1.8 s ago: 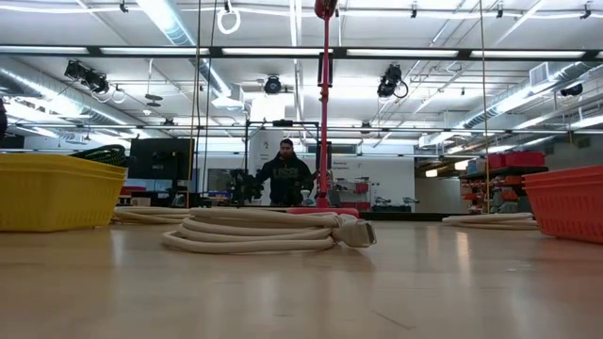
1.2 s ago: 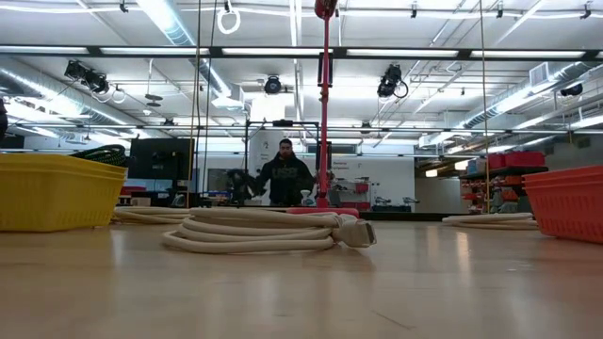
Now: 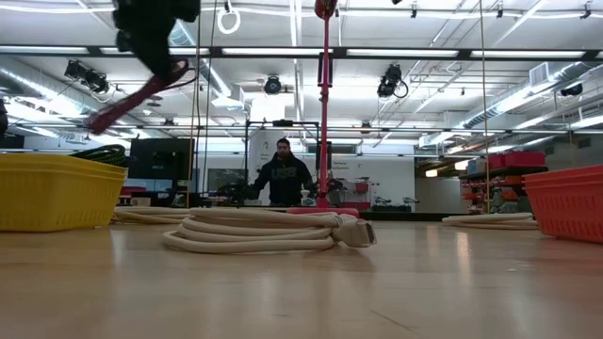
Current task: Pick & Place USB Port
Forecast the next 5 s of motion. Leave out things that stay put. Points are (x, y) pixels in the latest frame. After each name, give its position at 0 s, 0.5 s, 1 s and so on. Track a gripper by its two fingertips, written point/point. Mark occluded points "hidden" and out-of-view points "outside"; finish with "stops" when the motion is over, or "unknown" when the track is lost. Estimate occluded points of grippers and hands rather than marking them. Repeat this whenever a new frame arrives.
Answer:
red braided cable: (139, 96) (98, 107) (61, 120) (57, 135) (60, 147) stops
robot's left gripper: (169, 85)/(170, 84) (120, 84)/(120, 83) (95, 117)/(94, 116) (79, 141)/(78, 141) (73, 141)/(72, 140) (94, 126)/(94, 124) (14, 73)/(7, 53) outside outside outside outside

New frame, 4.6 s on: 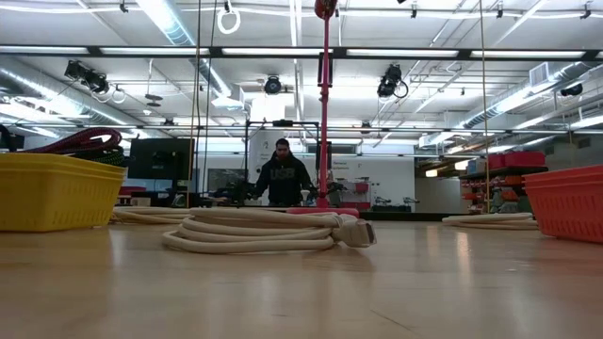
black cable: hidden hidden (8, 68) (34, 48) (46, 69) (47, 98) (49, 113) (57, 139) (64, 155) stops
robot's left gripper: outside outside outside (16, 39)/(14, 39) (54, 75)/(54, 74) (42, 121)/(41, 120) (46, 135)/(46, 135) (43, 136)/(42, 136) (48, 134)/(48, 134) (119, 48)/(120, 45) (134, 58)/(134, 55)

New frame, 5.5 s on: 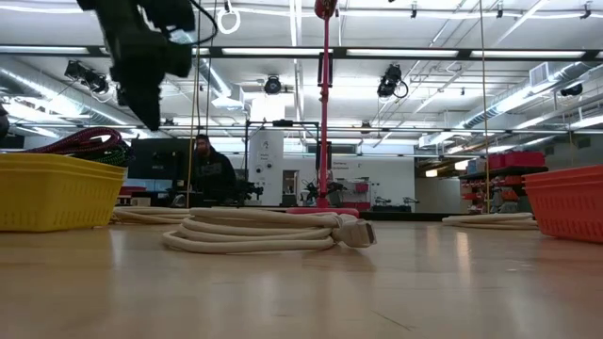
white coiled cable: (158, 216) (158, 216) (158, 216) (158, 216) (167, 201) (188, 166) (226, 27) (238, 22) (248, 15) (251, 11) (254, 11)
robot's left gripper: (157, 132)/(158, 128) (162, 181)/(164, 178) (164, 208)/(166, 206) (165, 214)/(168, 213) (163, 226)/(164, 226) (204, 167)/(205, 167) (243, 12)/(244, 10) (260, 9)/(261, 7) (272, 3)/(274, 1) outside outside
robot's right gripper: outside outside outside outside outside outside outside/(301, 4) outside outside outside outside

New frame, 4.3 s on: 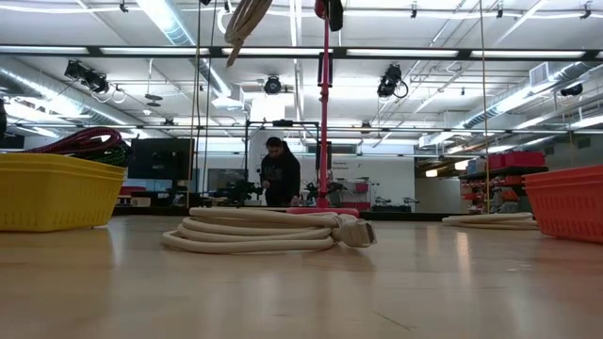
white coiled cable: (250, 11) (253, 11) (255, 11) (263, 17) (325, 40) (486, 44) (572, 75) (600, 113) (601, 144) (601, 147) (601, 118)
robot's left gripper: outside outside outside outside (232, 12)/(239, 3) (227, 18)/(234, 9) stops
robot's right gripper: outside outside outside outside (337, 3)/(338, 4) outside outside/(584, 1) outside outside outside outside

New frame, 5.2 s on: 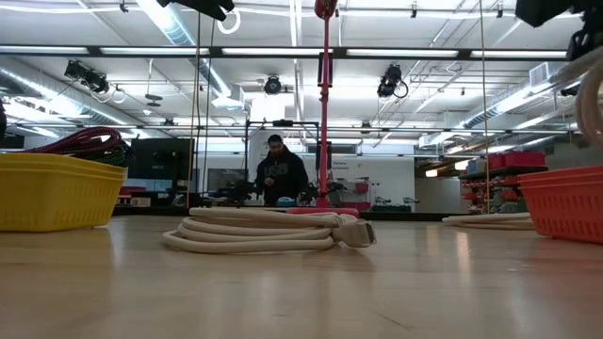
white coiled cable: (601, 104) (597, 93) (592, 124) (595, 164) stops
white coiled cable: (497, 221) (497, 221) (497, 221) (497, 221) (497, 221) (497, 221) (497, 221) (497, 221) (497, 221) (506, 221) (525, 176)
robot's right gripper: outside outside outside outside (577, 95)/(569, 105) (485, 123)/(485, 127) (494, 185)/(495, 186) (498, 202)/(499, 203) (472, 218)/(474, 217) (482, 231)/(482, 231) (524, 175)/(524, 175)

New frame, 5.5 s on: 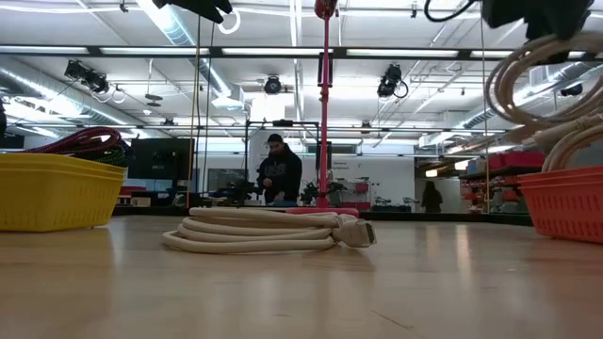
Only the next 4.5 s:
white coiled cable: (595, 164) (595, 164) (595, 164) (596, 165) (597, 166) (598, 167) (599, 171) (600, 179) stops
white coiled cable: (551, 83) (569, 53) (589, 62) (592, 88) (595, 114) (597, 135) (596, 140) (601, 164) stops
robot's left gripper: (224, 21)/(231, 12) (224, 21)/(231, 13) (224, 21)/(231, 13) (224, 21)/(231, 13) (223, 22)/(230, 14) (222, 23)/(229, 16) (222, 23)/(229, 16) (222, 23)/(229, 15) (222, 23)/(229, 16) (227, 37)/(232, 26)
robot's right gripper: (564, 41)/(563, 44) outside outside outside outside outside outside outside (512, 30)/(507, 62) outside

